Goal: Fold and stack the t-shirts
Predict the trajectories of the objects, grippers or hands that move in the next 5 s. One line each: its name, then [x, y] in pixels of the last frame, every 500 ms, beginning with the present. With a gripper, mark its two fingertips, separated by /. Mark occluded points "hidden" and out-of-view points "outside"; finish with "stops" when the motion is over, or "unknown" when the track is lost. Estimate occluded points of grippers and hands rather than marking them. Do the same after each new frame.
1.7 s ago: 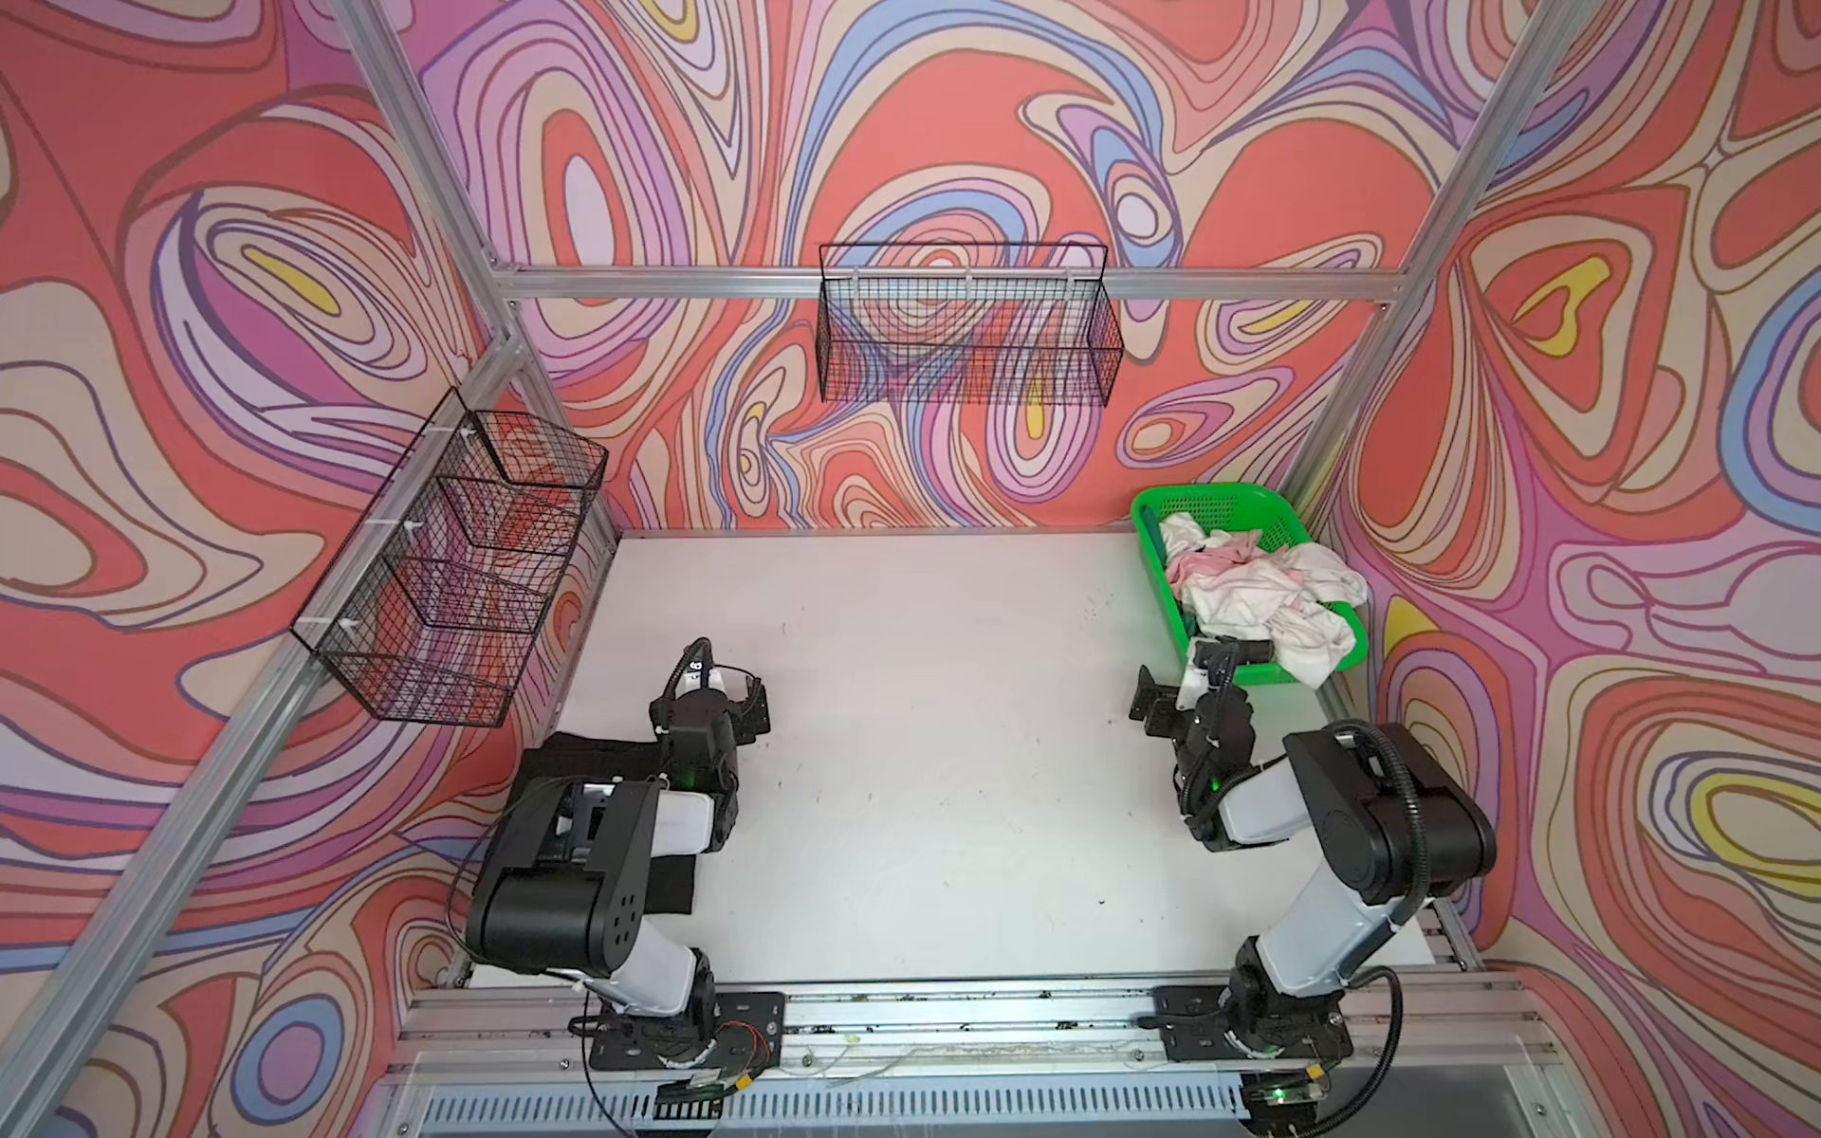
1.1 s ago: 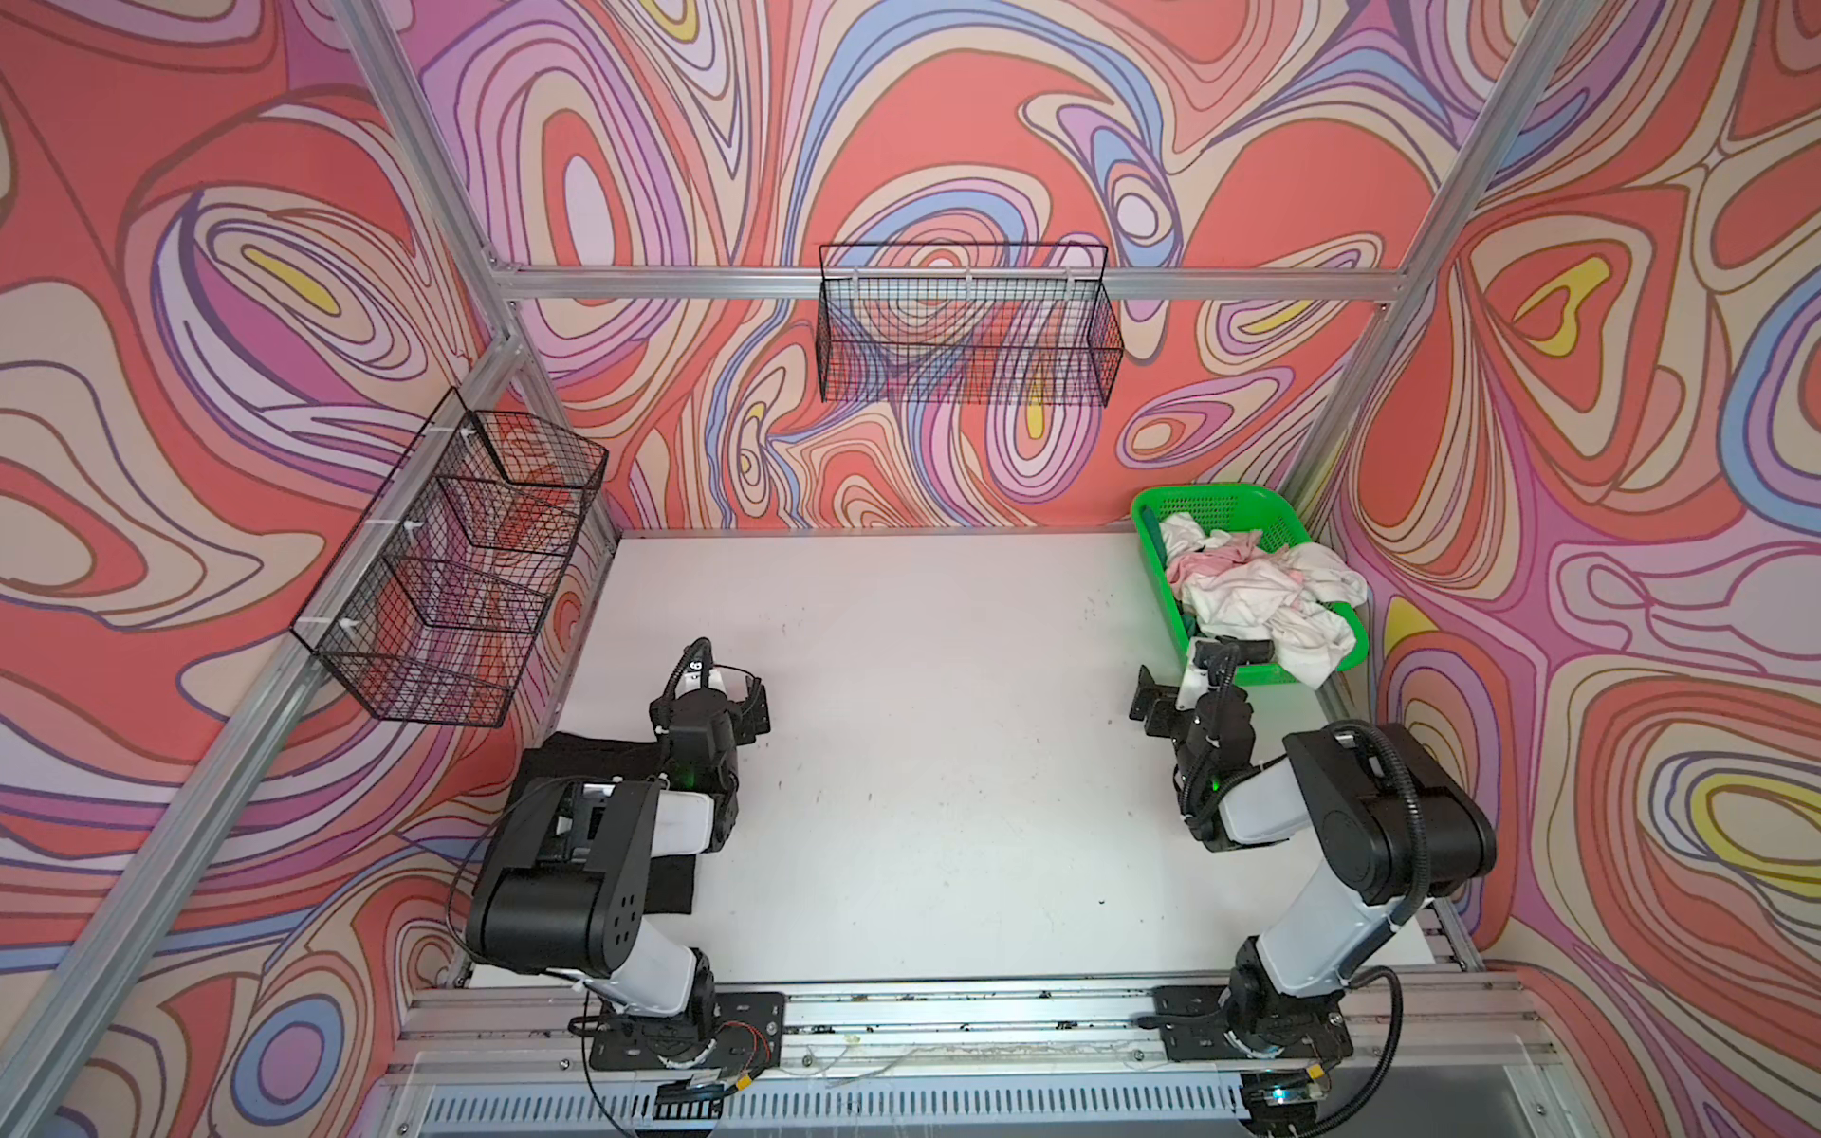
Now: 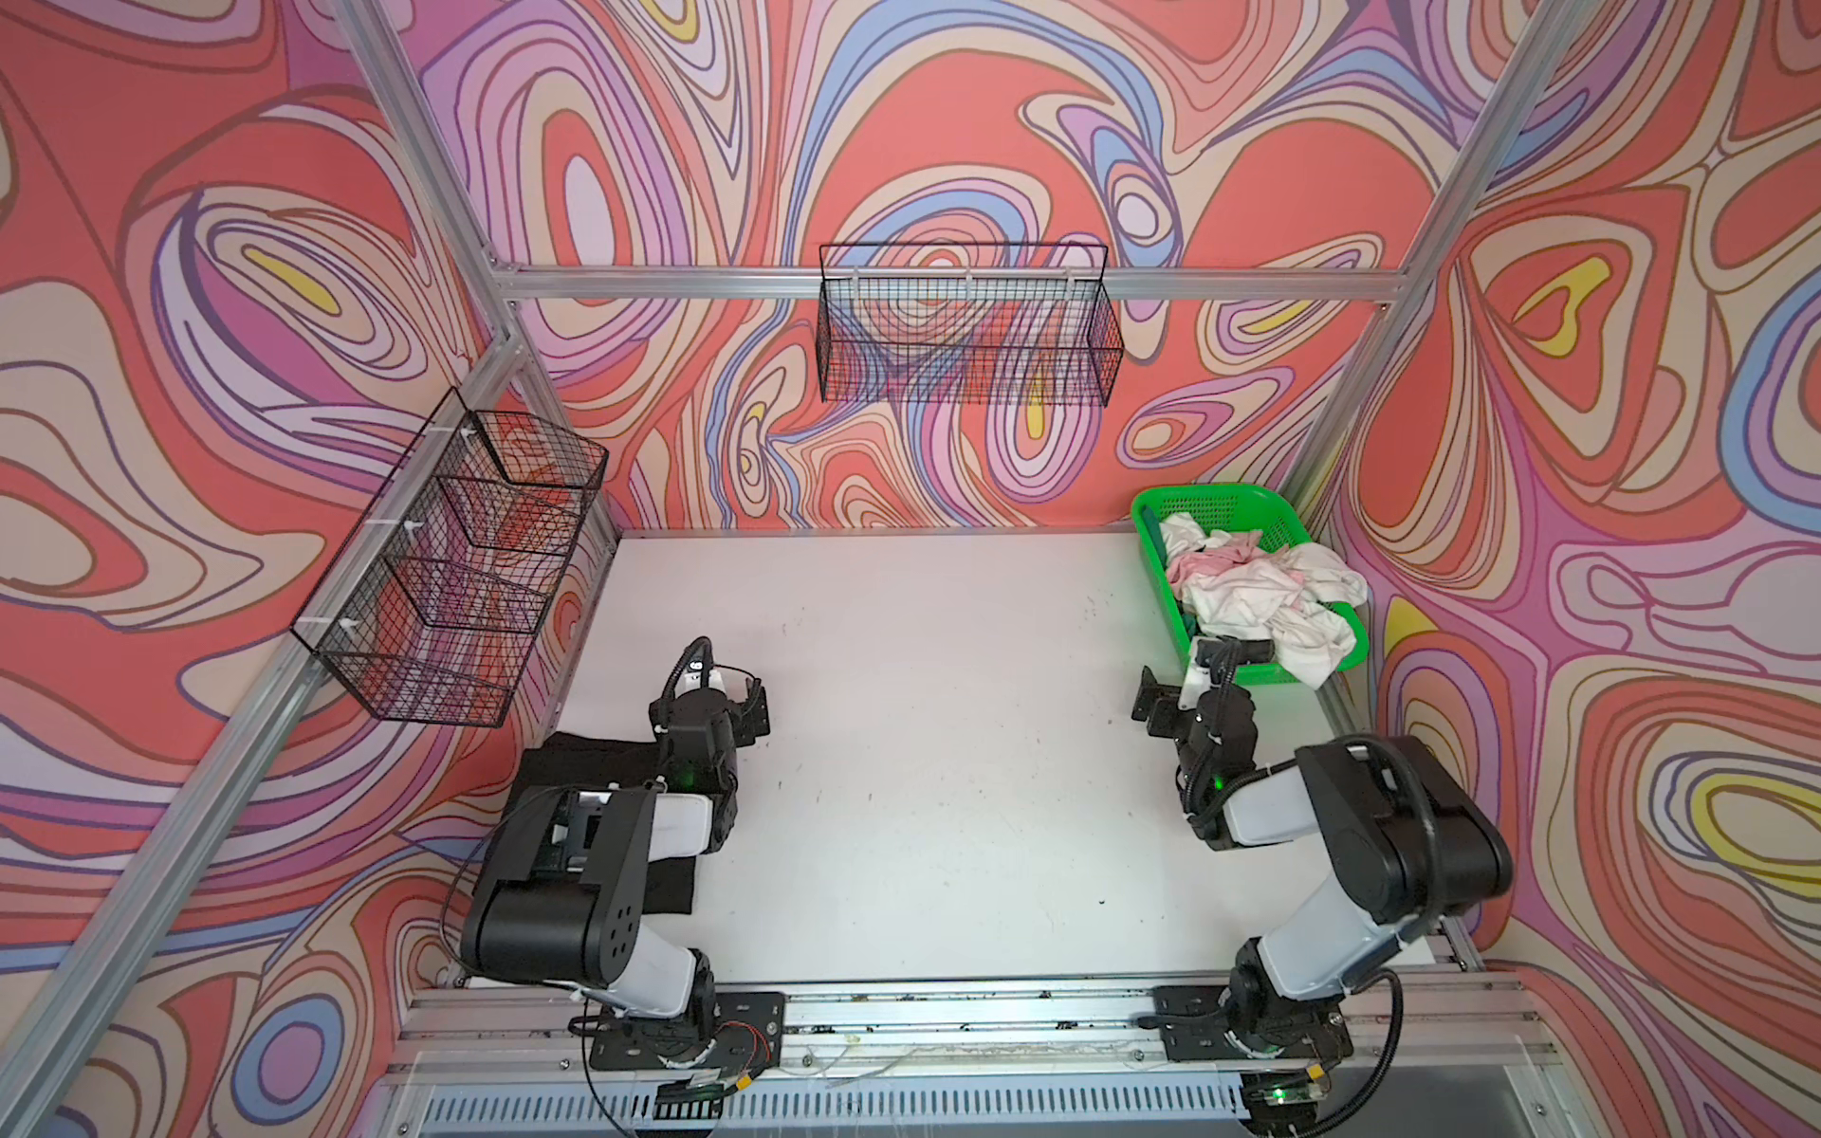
white t-shirt with black print: [1269, 606] [1269, 606] [1269, 606] [1269, 606] [1269, 606] [1267, 596] [1202, 550] [1029, 511] [939, 788] stops
robot's left gripper: [679, 690]/[749, 681] [677, 589]/[748, 561] [708, 696]/[776, 672] [722, 753]/[792, 734] [725, 756]/[795, 737] [729, 759]/[799, 740] [731, 759]/[800, 740] [730, 758]/[799, 740] [722, 757]/[792, 738] [741, 788]/[810, 761] [763, 795]/[827, 759]
robot's right gripper: [1145, 669]/[1210, 676] [1254, 513]/[1311, 563] [1206, 554]/[1266, 587] [1221, 581]/[1258, 603] [1212, 581]/[1247, 605] [1228, 598]/[1228, 598] [1206, 388]/[1206, 388] [1107, 323]/[1107, 323] [1069, 628]/[1069, 628] [1116, 704]/[1116, 704] [1131, 808]/[1169, 834]

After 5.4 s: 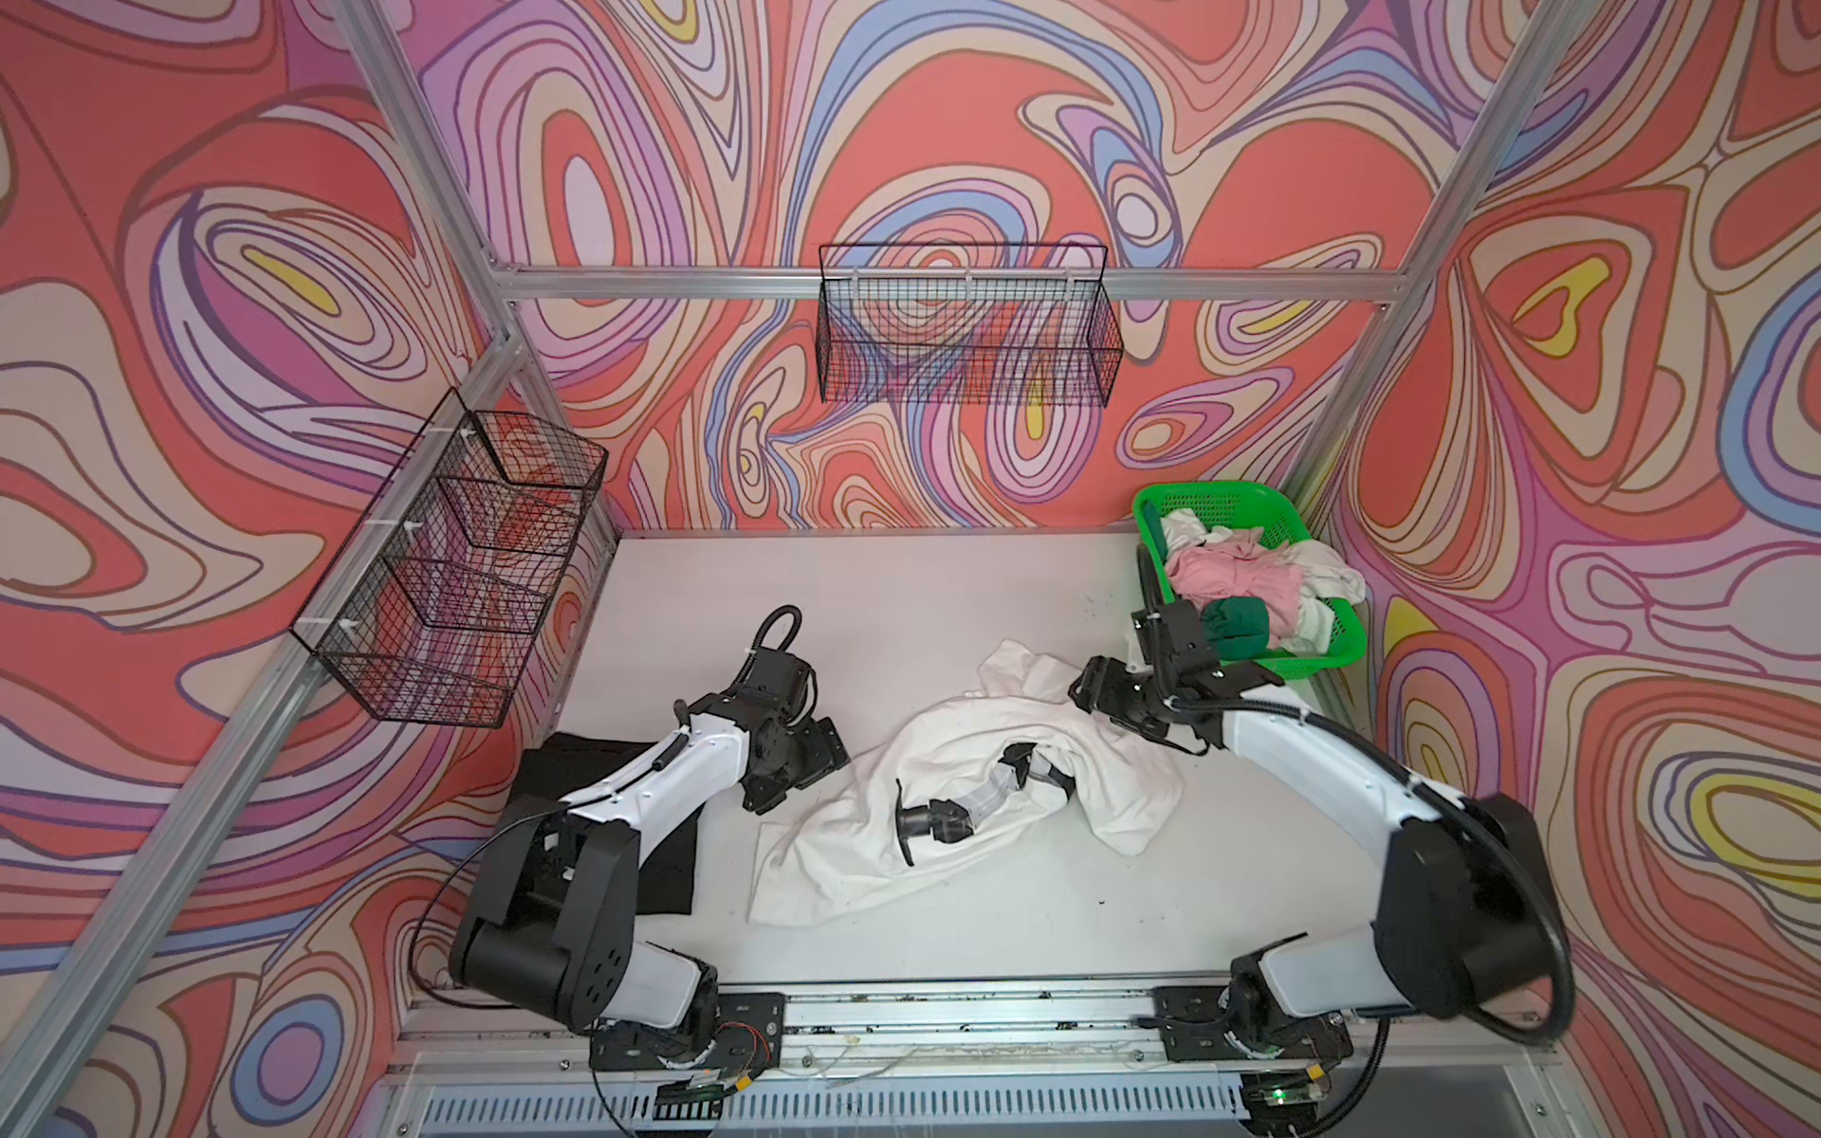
white t-shirt with black print: [953, 788] [953, 788] [954, 772] [973, 701] [1044, 676] [1059, 669] [1059, 667] [1067, 671] [1085, 683] stops
robot's left gripper: [789, 791]/[842, 760] [830, 793]/[869, 776] [857, 757]/[857, 756] [821, 724]/[821, 724] [797, 717]/[853, 711] [838, 666]/[905, 695] [930, 709]/[985, 776] [935, 734]/[980, 793] [949, 768]/[975, 802] [966, 780]/[990, 810] [966, 777]/[973, 784]
robot's right gripper: [1071, 689]/[1112, 708] [1034, 671]/[1064, 679] [1048, 635]/[1048, 635] [1084, 536]/[1084, 536] [1096, 504]/[1096, 504] [1139, 436]/[1139, 436] [1124, 441]/[1124, 441] [1147, 442]/[1147, 442] [1164, 449]/[1164, 449] [1182, 455]/[1182, 455] [1185, 457]/[1185, 457]

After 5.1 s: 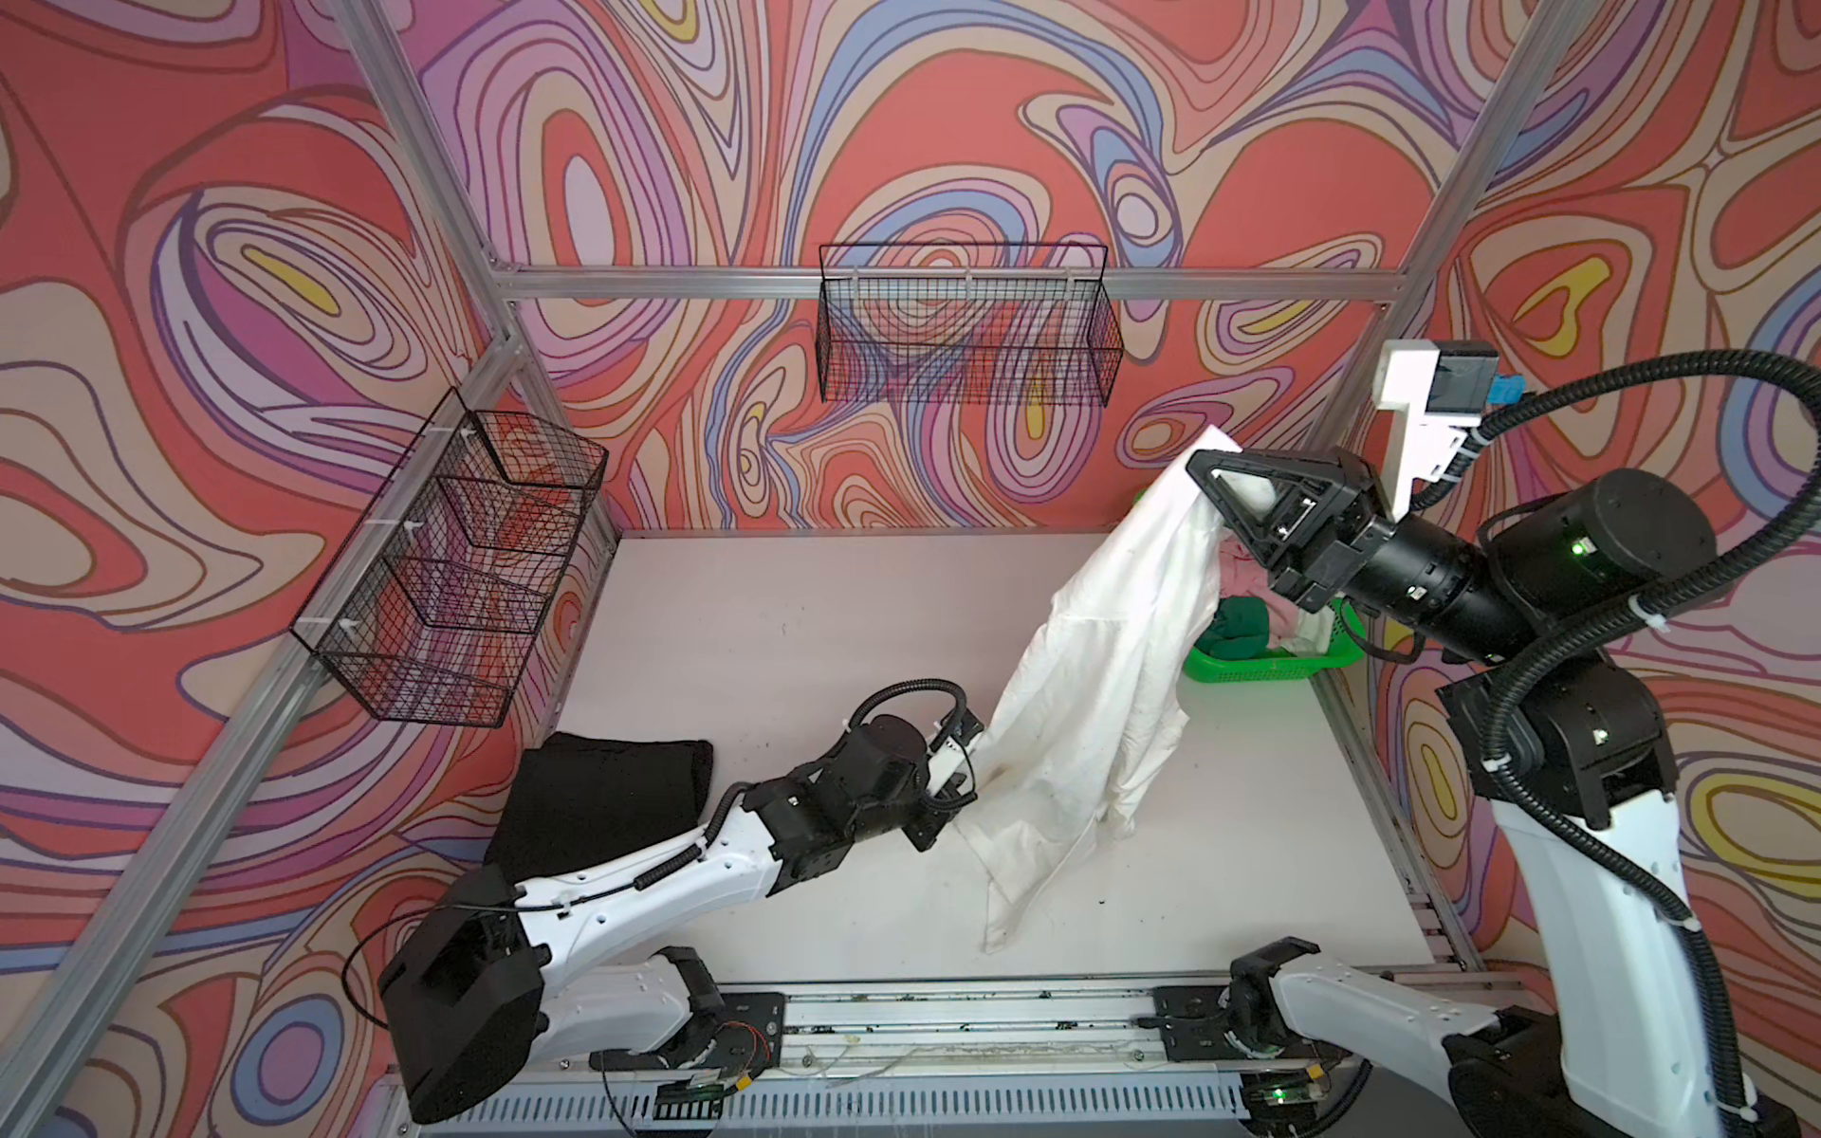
white t-shirt with black print: [1093, 694] [1086, 663] [1124, 645] [1074, 762] [1007, 831] [990, 813] [980, 791] stops
robot's left gripper: [963, 778]/[964, 780] [874, 691]/[875, 692] [612, 572]/[613, 572] [772, 613]/[772, 614] [838, 663]/[839, 663] [829, 629]/[830, 630] [819, 600]/[820, 601] [779, 561]/[831, 595] [762, 592]/[834, 599] [730, 631]/[794, 618] [765, 644]/[819, 617]
robot's right gripper: [1188, 456]/[1188, 456] [1278, 421]/[1278, 421] [1637, 366]/[1637, 366] [1280, 485]/[1280, 485] [1137, 605]/[1137, 605] [1122, 591]/[1122, 591] [1100, 581]/[1100, 581] [1088, 552]/[1117, 564] [1088, 533]/[1130, 558] [999, 704]/[1041, 720] [975, 757]/[1016, 767]

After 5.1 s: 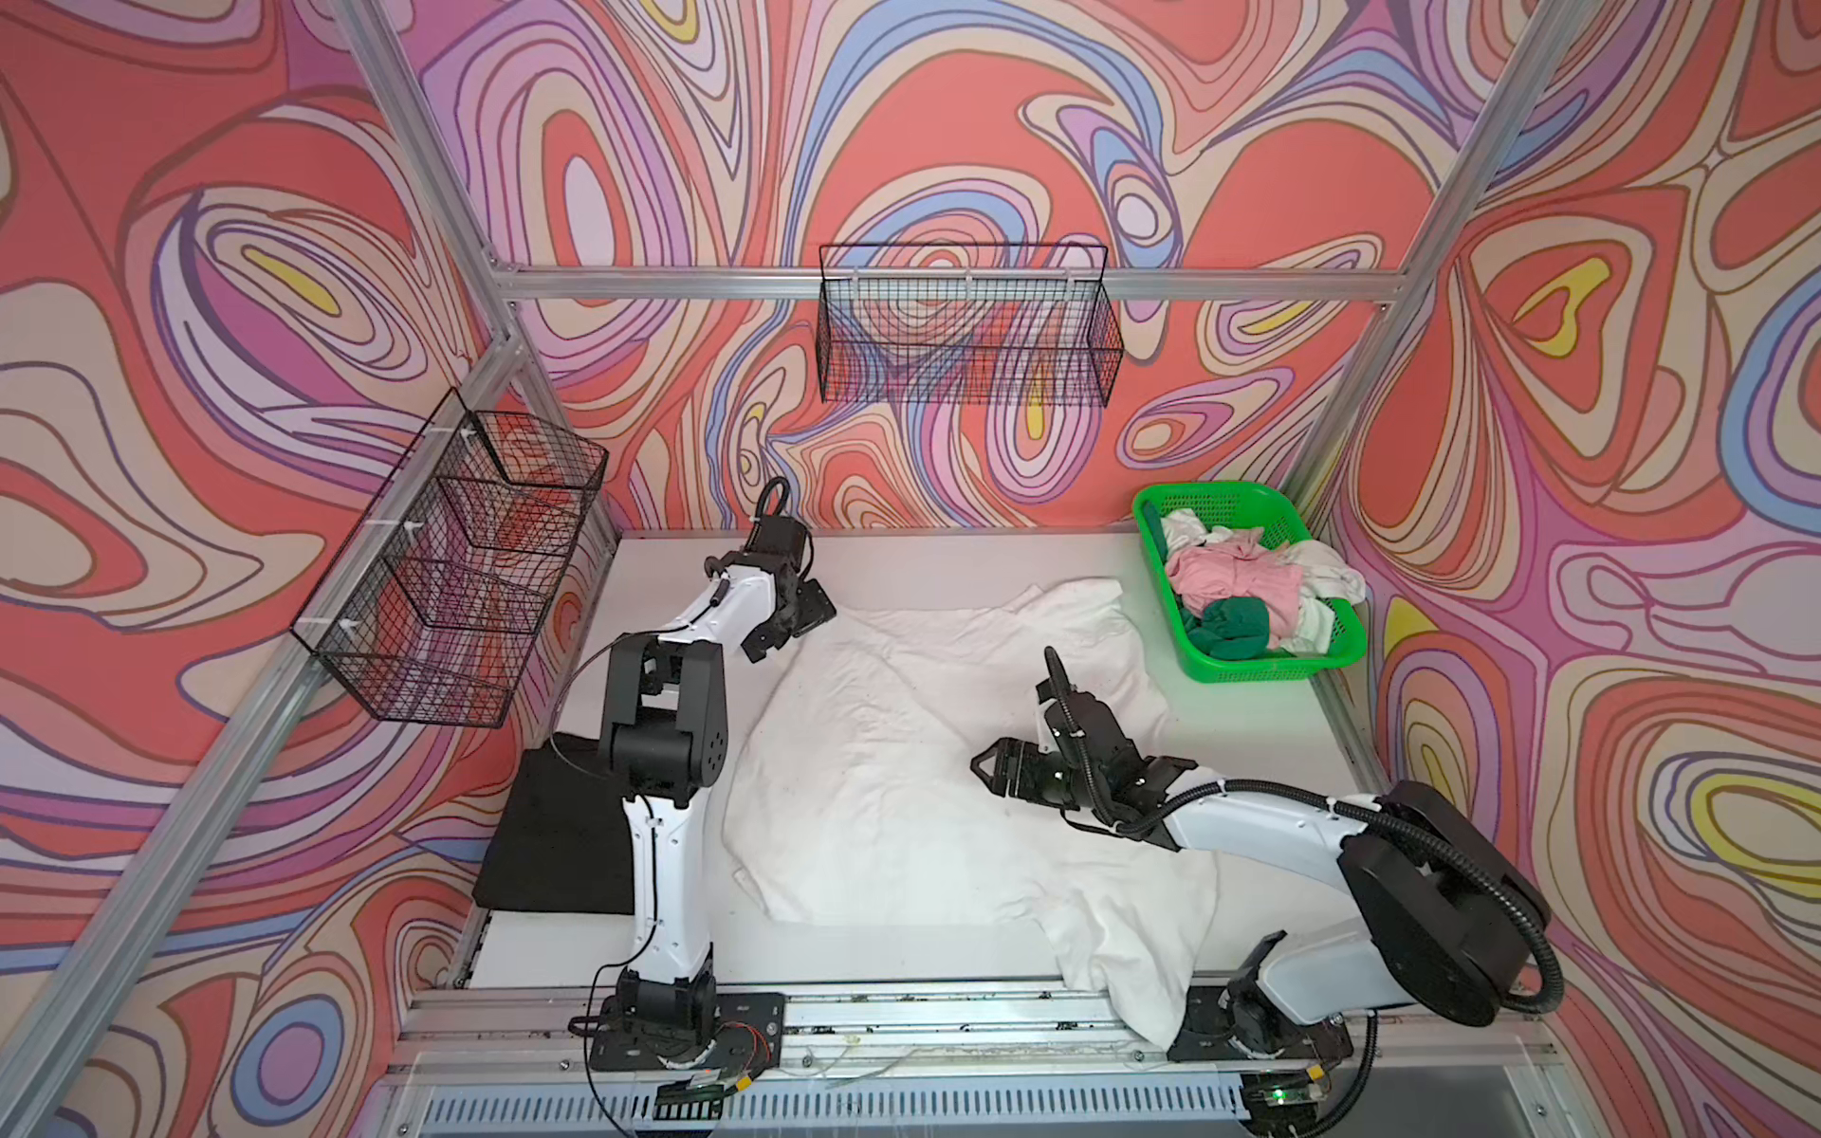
robot's left gripper: [769, 645]/[820, 615] [782, 631]/[829, 599] [776, 603]/[824, 576] [752, 596]/[809, 566] [816, 707]/[873, 677] [779, 707]/[836, 680] [763, 697]/[822, 675] [750, 697]/[809, 673] [751, 661]/[809, 630] [729, 637]/[783, 604] [732, 628]/[784, 600]
robot's right gripper: [971, 764]/[1012, 774] [953, 800]/[995, 804] [965, 824]/[1009, 831] [982, 801]/[1035, 806] [1016, 704]/[1068, 716] [1048, 679]/[1099, 696] [1052, 654]/[1100, 672] [1013, 668]/[1058, 685] [1004, 638]/[1052, 654] [1055, 565]/[1099, 580] [1047, 585]/[1088, 597]

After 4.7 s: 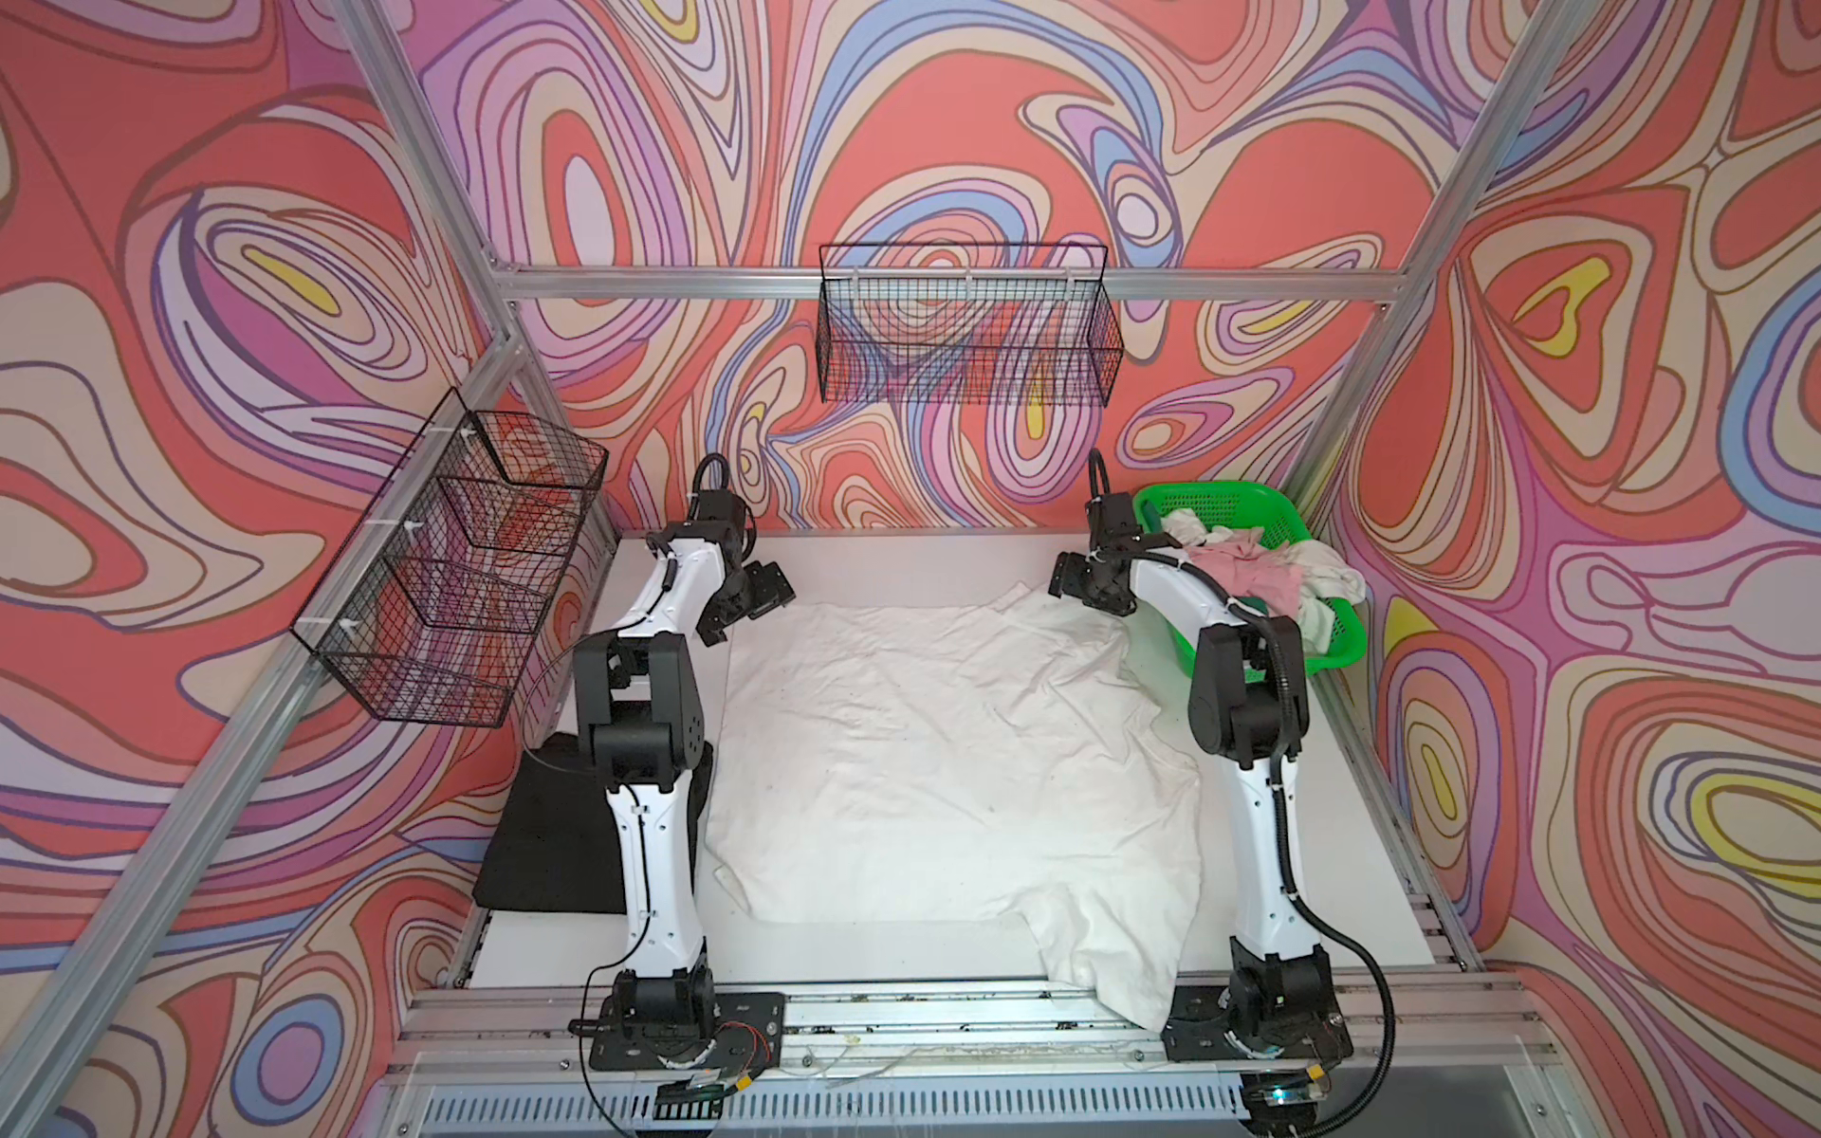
robot's left gripper: [729, 634]/[783, 602] [729, 633]/[781, 608] [733, 613]/[774, 596] [743, 608]/[771, 598] [758, 604]/[760, 604] [763, 604]/[764, 603] [767, 596]/[768, 596] [763, 591]/[764, 591] [757, 609]/[758, 609] [743, 637]/[744, 636] [745, 686]/[745, 686]
robot's right gripper: [1053, 585]/[1096, 599] [1049, 583]/[1091, 595] [1059, 545]/[1103, 557] [1063, 563]/[1106, 575] [1054, 576]/[1095, 588] [1055, 574]/[1088, 585] [1060, 566]/[1083, 576] [1072, 572]/[1072, 572] [1103, 540]/[1103, 540] [1121, 590]/[1121, 590] [1133, 663]/[1133, 663]

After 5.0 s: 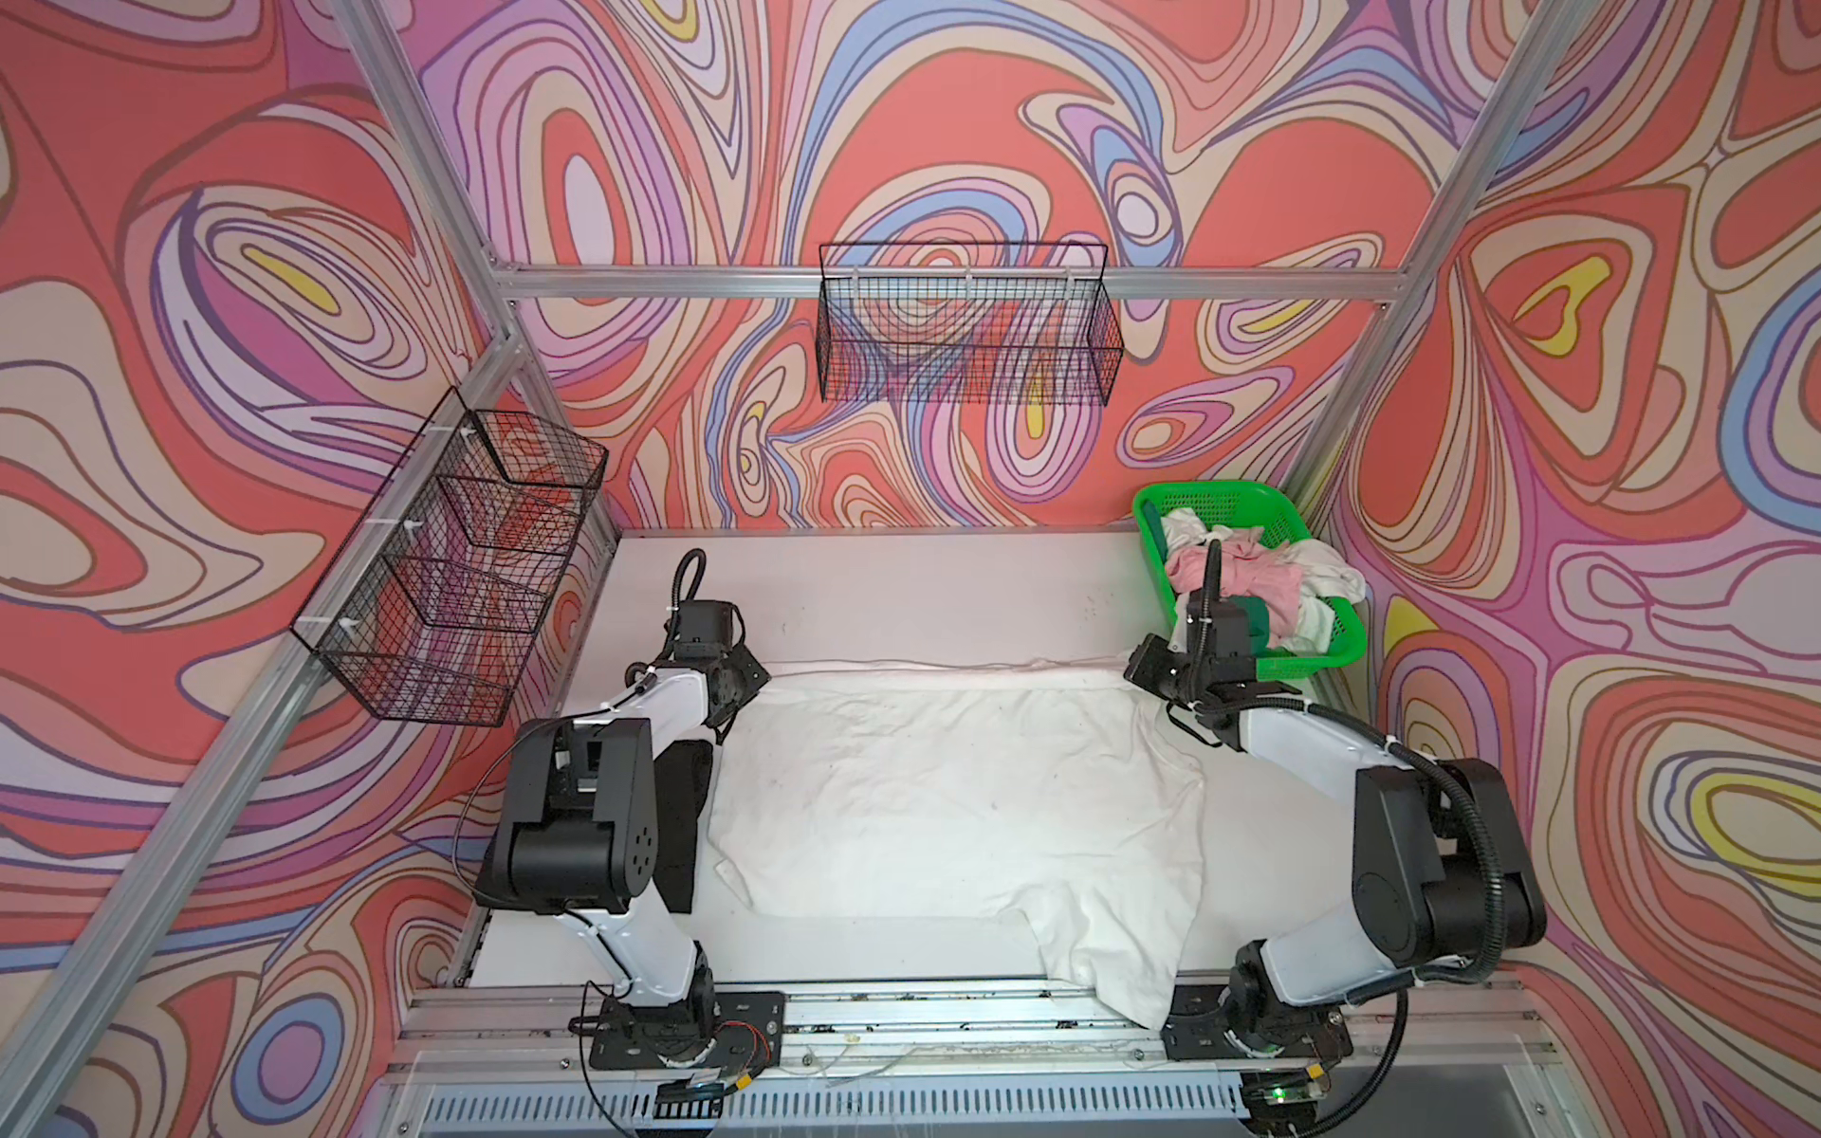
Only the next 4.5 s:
robot's left gripper: [745, 684]/[746, 684] [744, 703]/[746, 701] [722, 715]/[753, 674] [709, 707]/[760, 658] [686, 736]/[744, 688] stops
robot's right gripper: [1132, 657]/[1132, 657] [1136, 716]/[1137, 716] [1129, 707]/[1159, 724] [1042, 671]/[1074, 677] [1047, 684]/[1071, 686] [1055, 689]/[1062, 690] [1066, 697]/[1066, 697] [1065, 741]/[1065, 741] [1060, 788]/[1063, 788] [1063, 730]/[1105, 741]

